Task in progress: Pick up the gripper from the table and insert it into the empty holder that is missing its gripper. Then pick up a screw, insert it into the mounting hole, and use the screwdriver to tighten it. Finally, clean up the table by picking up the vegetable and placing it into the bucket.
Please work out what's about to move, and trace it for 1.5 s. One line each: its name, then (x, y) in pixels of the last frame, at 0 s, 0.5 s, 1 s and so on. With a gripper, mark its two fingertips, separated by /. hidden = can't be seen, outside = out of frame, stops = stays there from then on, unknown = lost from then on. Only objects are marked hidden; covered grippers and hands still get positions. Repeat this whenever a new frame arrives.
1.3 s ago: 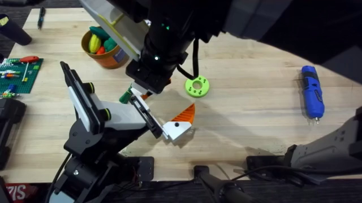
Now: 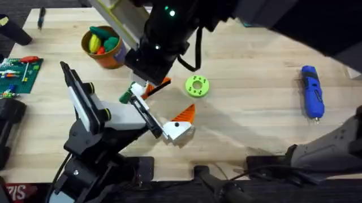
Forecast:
right gripper: (144, 73)/(153, 14) (144, 72)/(151, 14) (143, 77)/(150, 20) (142, 78)/(149, 23)

